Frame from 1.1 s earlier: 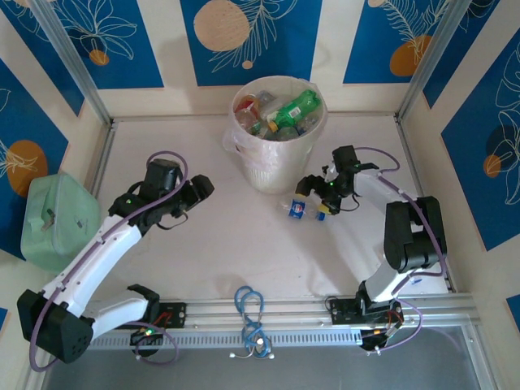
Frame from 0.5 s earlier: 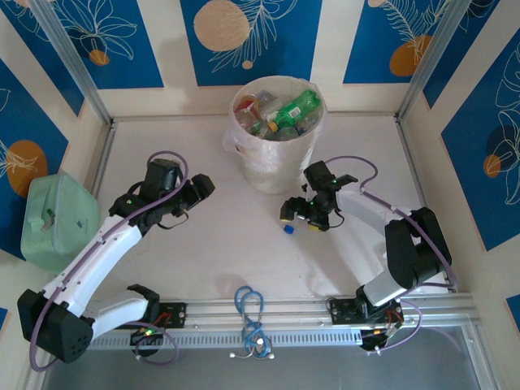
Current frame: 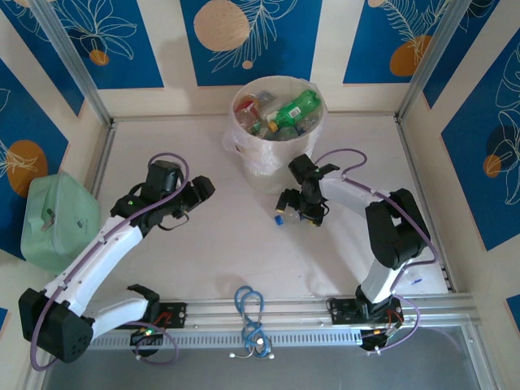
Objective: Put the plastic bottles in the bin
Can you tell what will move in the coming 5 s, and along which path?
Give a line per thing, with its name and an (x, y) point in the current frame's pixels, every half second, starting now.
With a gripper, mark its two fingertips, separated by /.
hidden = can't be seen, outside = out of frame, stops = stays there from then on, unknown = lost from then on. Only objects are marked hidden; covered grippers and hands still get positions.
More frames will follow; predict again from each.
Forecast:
clear Pepsi bottle with blue cap: (299, 213) (310, 214) (322, 214) (334, 210) (315, 123) (283, 99) (274, 105) (271, 111) (269, 116) stops
robot's left gripper: (192, 201)/(210, 188) (192, 204)/(210, 191) (192, 204)/(210, 191) (192, 204)/(210, 190) (193, 200)/(211, 187) (192, 199)/(210, 186) (192, 199)/(210, 186) (189, 193)/(209, 180) (166, 163)/(197, 156) (135, 197)/(167, 193) (129, 201)/(158, 193)
robot's right gripper: (285, 212)/(310, 221) (298, 205)/(319, 221) (313, 211)/(328, 223) (325, 207)/(340, 217) (311, 110)/(326, 118) (272, 94)/(286, 101) (265, 101)/(286, 111) (273, 107)/(297, 113) (323, 166)/(354, 172) (350, 205)/(380, 215) (351, 195)/(379, 203)

